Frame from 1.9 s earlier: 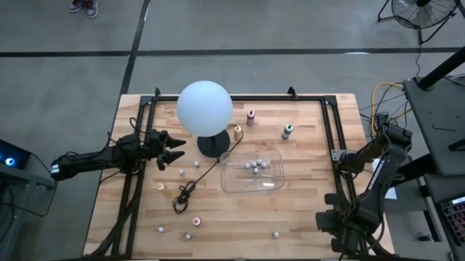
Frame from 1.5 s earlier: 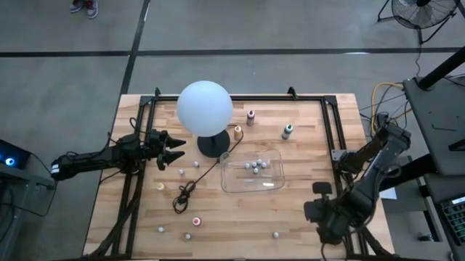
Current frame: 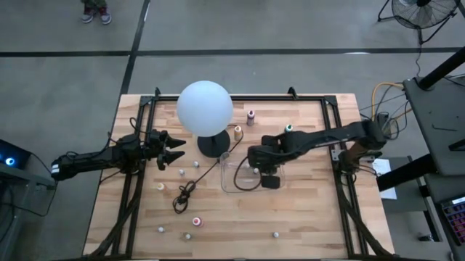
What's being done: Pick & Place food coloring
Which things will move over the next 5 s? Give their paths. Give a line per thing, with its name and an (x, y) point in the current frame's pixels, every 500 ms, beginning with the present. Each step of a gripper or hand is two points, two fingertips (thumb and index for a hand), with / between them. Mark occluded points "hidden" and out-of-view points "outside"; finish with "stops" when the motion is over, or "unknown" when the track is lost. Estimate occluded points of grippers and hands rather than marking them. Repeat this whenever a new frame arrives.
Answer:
robot's right gripper: (262, 168)/(262, 165) (259, 169)/(259, 167) (259, 169)/(259, 167) (260, 169)/(260, 167) (260, 170)/(260, 168) (260, 172)/(260, 167) (259, 168)/(259, 159) (260, 164)/(262, 155) (258, 180)/(257, 169) (261, 195)/(256, 180) (282, 227)/(272, 212)

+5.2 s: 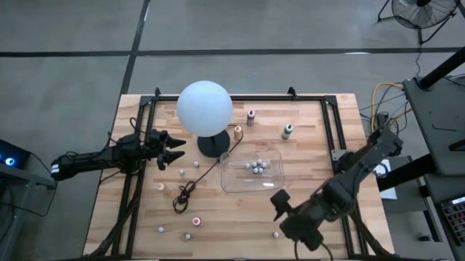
robot's right gripper: (284, 234)/(274, 220) (283, 245)/(274, 232) (282, 241)/(273, 229) (279, 242)/(272, 231) (279, 240)/(273, 232) (276, 237)/(275, 234) (283, 222)/(282, 219) (299, 188)/(298, 185) (283, 160)/(283, 157) (263, 157)/(262, 154) (261, 163)/(260, 160)

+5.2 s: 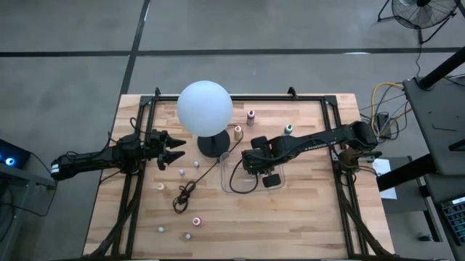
robot's right gripper: (259, 166)/(258, 163) (259, 168)/(258, 165) (259, 168)/(258, 166) (259, 168)/(258, 165) (258, 169)/(256, 163) (261, 161)/(259, 152) (272, 160)/(273, 150) (285, 157)/(289, 141) (286, 133)/(295, 116) (282, 120)/(295, 108) (276, 120)/(289, 111)

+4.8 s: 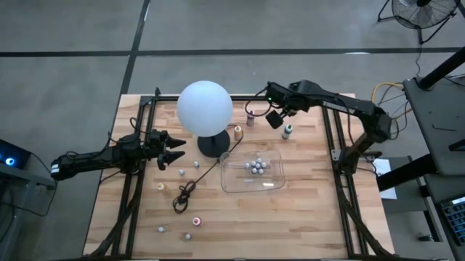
green food coloring bottle: (287, 132) (287, 132) (287, 132) (287, 132) (288, 131) (288, 130) hidden (290, 140) (281, 159) (272, 166) hidden
robot's right gripper: (277, 117)/(291, 107) (279, 127)/(293, 120) (278, 134)/(292, 127) (282, 134)/(292, 129) (285, 132)/(290, 130) (287, 127)/(292, 124) (297, 123)/(302, 119) (291, 140)/(294, 133) (282, 161)/(284, 154) (274, 167)/(274, 160) (269, 171)/(270, 164)

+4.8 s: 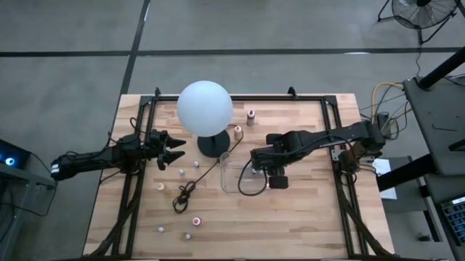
robot's right gripper: (270, 169)/(270, 161) (267, 175)/(268, 168) (265, 179)/(265, 172) (265, 180)/(265, 173) (267, 181)/(267, 173) (268, 186)/(269, 176) (268, 183)/(268, 171) (268, 163)/(271, 147) (267, 143)/(274, 126) (262, 113)/(274, 99) (253, 99)/(266, 89)

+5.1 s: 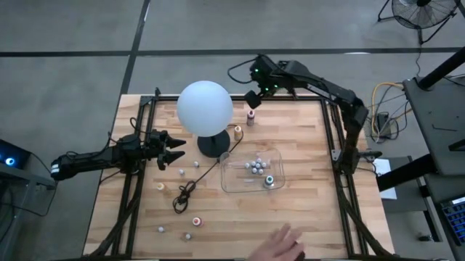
purple food coloring bottle: (251, 118) (251, 118) (251, 118) (251, 118) hidden hidden hidden hidden (283, 133) (277, 144) (267, 157)
human hand: (276, 231)/(288, 225) (259, 233)/(271, 225) (257, 235)/(269, 227) (259, 236)/(271, 229) (262, 238)/(275, 230) (265, 239)/(278, 231) outside outside outside outside outside
robot's right gripper: (251, 100)/(264, 90) (248, 110)/(260, 101) (245, 119)/(257, 110) (245, 120)/(255, 112) (248, 118)/(252, 115) (256, 113)/(259, 110) (269, 106)/(273, 103) (283, 116)/(286, 112) (289, 135)/(292, 130) (282, 148)/(283, 142) (271, 161)/(270, 154)

